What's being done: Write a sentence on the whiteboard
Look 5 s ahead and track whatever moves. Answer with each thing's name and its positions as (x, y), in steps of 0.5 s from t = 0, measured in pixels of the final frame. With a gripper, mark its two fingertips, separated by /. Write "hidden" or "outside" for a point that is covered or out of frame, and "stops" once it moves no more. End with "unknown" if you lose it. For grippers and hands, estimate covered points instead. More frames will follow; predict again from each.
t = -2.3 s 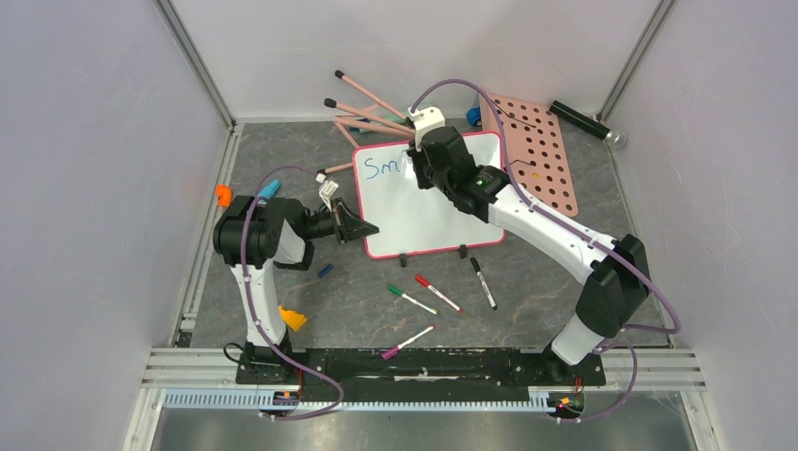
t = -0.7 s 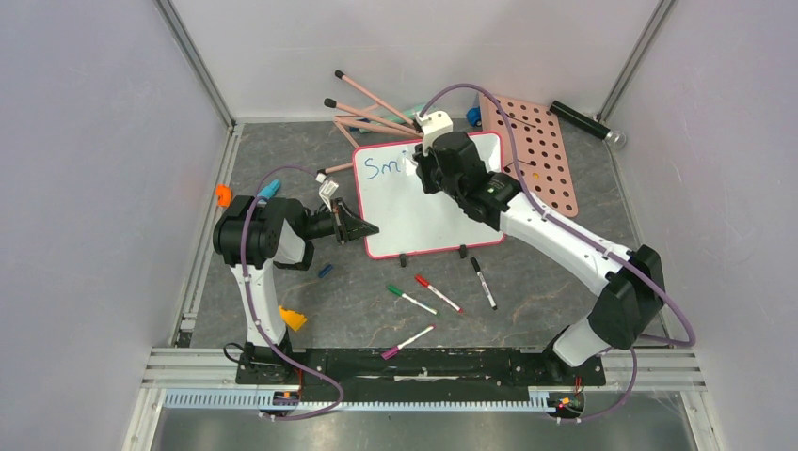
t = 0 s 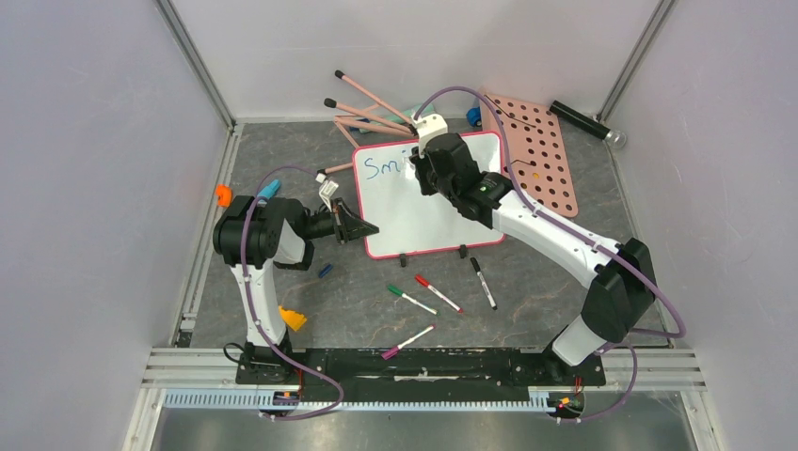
blue whiteboard marker: (414, 159) (415, 164) (419, 169) (421, 157) (424, 149) (423, 148) (426, 159) (430, 165) stops

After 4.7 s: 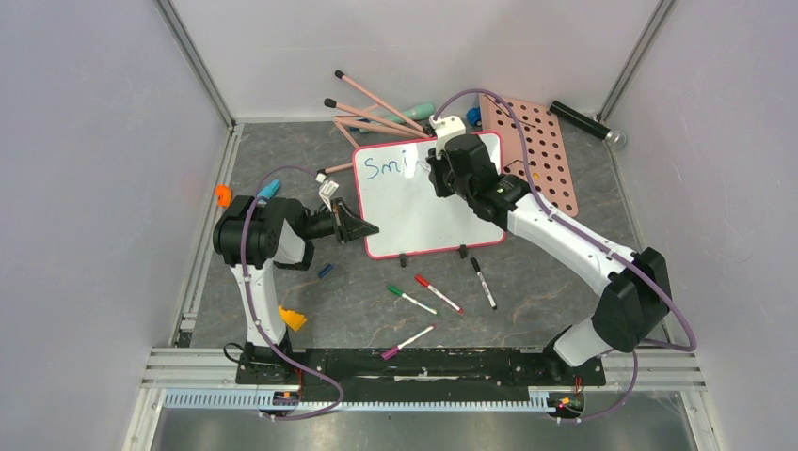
blue whiteboard marker: (431, 162) (432, 161) (434, 157) (433, 155) (433, 157) (438, 163) (449, 175) (461, 182) (456, 176) (447, 172) (443, 168)
robot's right gripper: (435, 174)/(436, 174) (437, 173)/(439, 173) (440, 172)/(442, 172) (437, 166)/(439, 166) (434, 175)/(436, 174) (441, 178)/(443, 178) (449, 181)/(451, 180) (466, 189)/(468, 188) (455, 181)/(457, 181) (449, 180)/(451, 179) (446, 177)/(448, 176)

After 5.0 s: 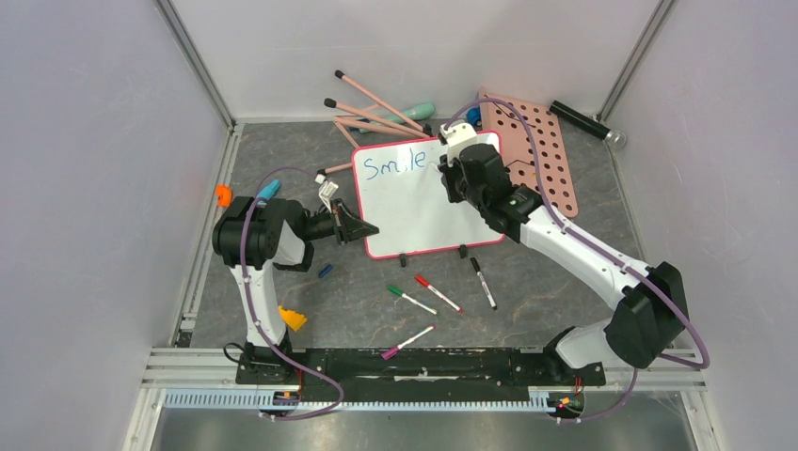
blue whiteboard marker: (443, 168) (443, 169) (448, 174) (454, 178) (418, 207) (398, 214) (388, 214) (379, 214) (373, 214) stops
robot's right gripper: (446, 177)/(448, 176) (448, 179)/(450, 178) (447, 184)/(449, 183) (453, 184)/(455, 183) (422, 212)/(424, 211) (402, 218)/(404, 217) (386, 216)/(388, 215) stops

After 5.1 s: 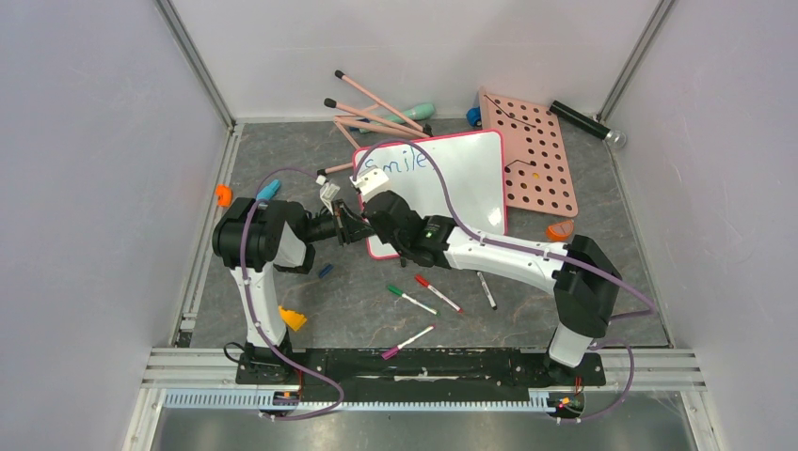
blue whiteboard marker: (367, 216) (369, 220) (374, 214) (380, 205) (379, 206) (379, 208) (383, 208) (384, 206) (383, 200) (383, 200) (386, 210)

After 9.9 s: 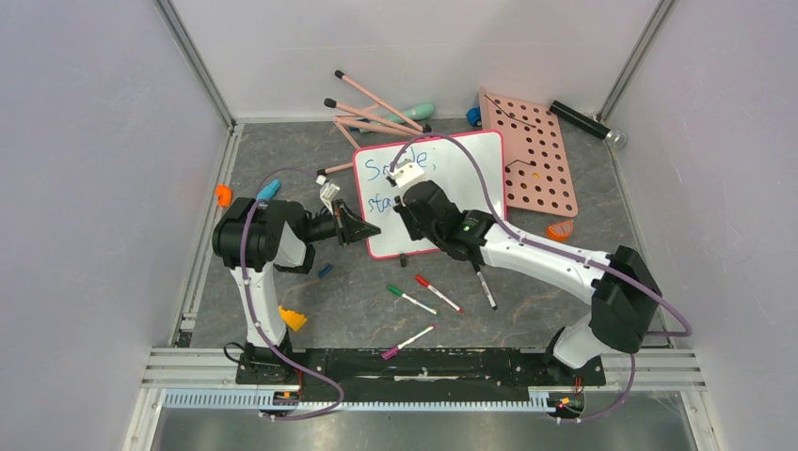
blue whiteboard marker: (398, 209) (401, 202) (398, 202) (400, 205) (401, 208) (403, 200) (403, 202) (406, 210) (408, 209) (411, 204) (415, 205)

